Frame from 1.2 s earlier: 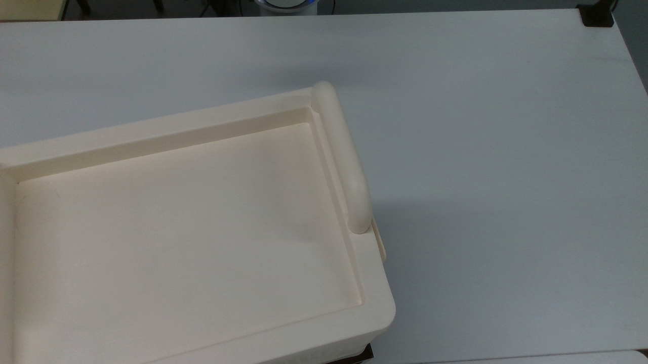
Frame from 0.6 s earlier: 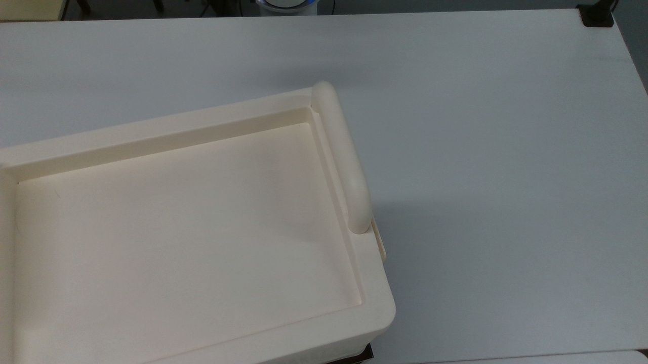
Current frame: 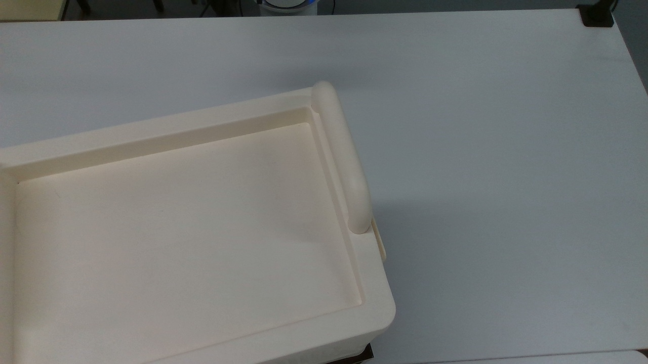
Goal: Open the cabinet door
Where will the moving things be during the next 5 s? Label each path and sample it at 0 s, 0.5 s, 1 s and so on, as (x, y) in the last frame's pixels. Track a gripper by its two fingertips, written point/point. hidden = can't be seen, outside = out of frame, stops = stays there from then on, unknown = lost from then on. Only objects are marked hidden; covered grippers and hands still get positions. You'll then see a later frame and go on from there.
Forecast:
cream toy cabinet: (186, 248) (186, 248) (186, 248) (186, 248) (187, 250) (187, 250) (187, 252) (186, 254) (185, 254) (177, 250) (160, 244)
gripper: (199, 4)/(259, 3) (197, 29)/(257, 27) (225, 65)/(259, 62) (256, 112)/(292, 107) (274, 137)/(309, 132) (274, 138)/(300, 135) (270, 142)/(296, 139) (278, 146)/(291, 144) (277, 145)/(290, 144) (256, 110)/(268, 109) (201, 76)/(213, 76)

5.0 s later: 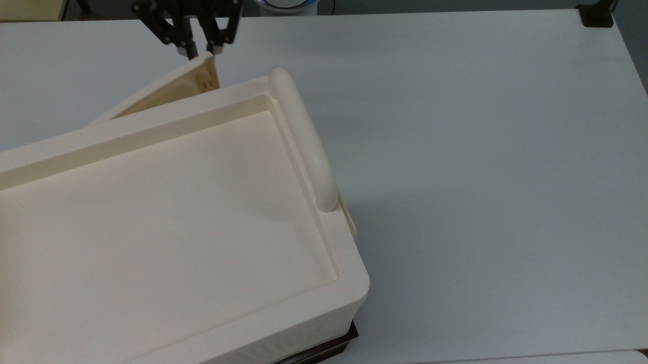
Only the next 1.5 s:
cream cabinet door: (145, 126) (106, 104) (53, 104) (17, 119)
gripper: (204, 79)/(216, 78) (96, 33)/(138, 37) outside/(46, 2) outside

